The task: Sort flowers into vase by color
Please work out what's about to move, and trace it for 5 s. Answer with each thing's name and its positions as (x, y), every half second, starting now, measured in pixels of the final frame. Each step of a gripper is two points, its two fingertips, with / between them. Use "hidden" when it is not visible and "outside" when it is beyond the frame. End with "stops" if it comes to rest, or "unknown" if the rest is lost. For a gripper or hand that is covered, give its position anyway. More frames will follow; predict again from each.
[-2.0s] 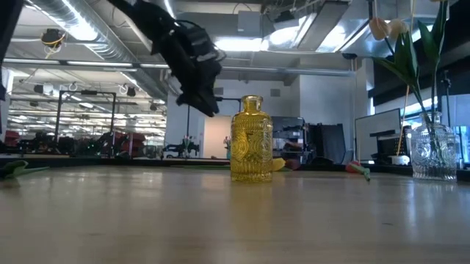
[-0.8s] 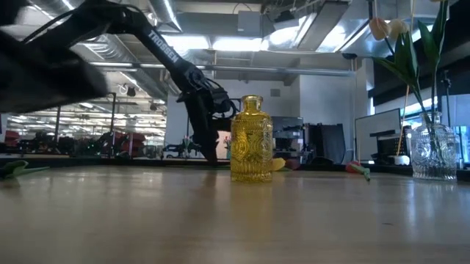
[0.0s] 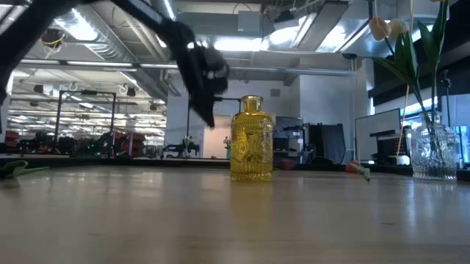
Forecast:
yellow tulip: (242, 125) (244, 18) hidden hidden hidden hidden hidden (431, 42) (433, 48) (431, 52) (430, 69)
robot's left gripper: (212, 127)/(212, 127) (263, 1)/(263, 1) outside outside outside outside outside outside outside outside outside
robot's right gripper: outside outside outside outside outside outside outside outside outside (411, 15)/(411, 17) (426, 37)/(427, 43)

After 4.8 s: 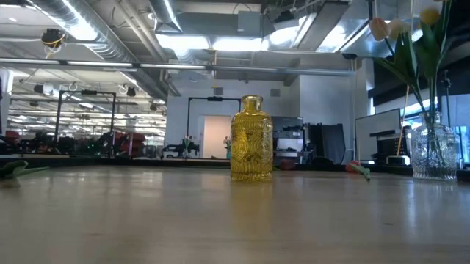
yellow tulip: (431, 65) (428, 75) (427, 79) stops
red tulip: (13, 170) (13, 170) (13, 170) (13, 171) (10, 169) (121, 95) (153, 53) (209, 34) (249, 42) (250, 55) (245, 65)
robot's left gripper: outside (185, 7)/outside (65, 59)/(56, 49) (8, 162)/outside outside (117, 117)/(117, 117) (179, 19)/(179, 19) outside outside outside (212, 25)/(213, 12)
robot's right gripper: (419, 37)/(419, 40) (442, 18)/(440, 31) outside outside outside outside outside outside outside outside outside

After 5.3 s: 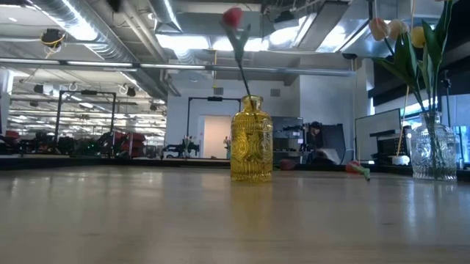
tulip with broad green leaves: hidden hidden hidden hidden hidden hidden (258, 43) (260, 51) (263, 56) (265, 59) (265, 59)
robot's left gripper: (117, 14)/outside outside outside outside outside outside outside (271, 11)/(273, 9) (245, 5)/outside (150, 44)/(152, 37) (193, 118)/(197, 116)

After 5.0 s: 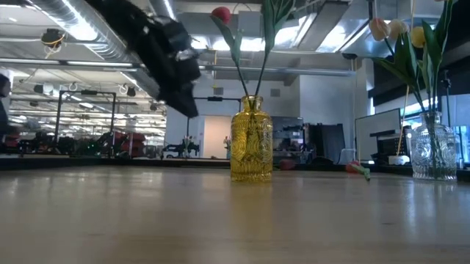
robot's left gripper: (191, 116)/(195, 115) (191, 150)/(195, 150) (195, 155)/(201, 154) (198, 162)/(203, 162) (190, 167)/(193, 167) (224, 157)/(226, 157) (206, 170)/(208, 169) (205, 162)/(206, 162) (197, 171)/(199, 170) (185, 154)/(188, 154) (175, 167)/(179, 167)

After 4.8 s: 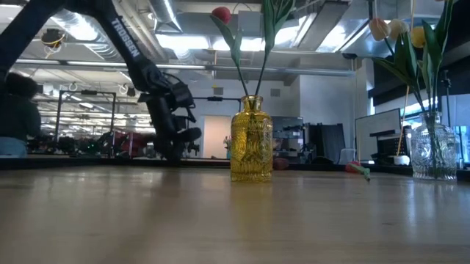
dark red tulip: (245, 165) (263, 166) (278, 167) (274, 167) (242, 168) (170, 170) (146, 172) (143, 174) (143, 175) hidden hidden
robot's left gripper: (174, 163)/(178, 162) (200, 162)/(204, 160) (217, 148)/(220, 146) (211, 171)/(213, 172) (181, 177)/(181, 177) (47, 172)/(47, 172) (28, 147)/(28, 141) (145, 163)/(152, 160) (152, 186)/(155, 186) (67, 62)/(66, 62) outside

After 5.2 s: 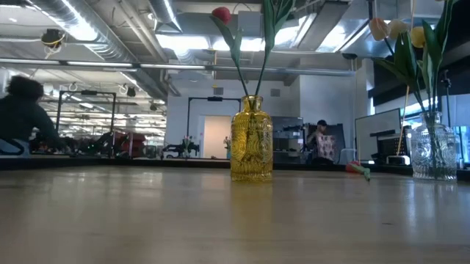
dark red tulip: hidden hidden hidden hidden hidden (238, 26) (246, 40) (247, 55) (245, 60) stops
robot's right gripper: outside outside outside outside outside outside outside outside outside outside (319, 81)/(336, 85)

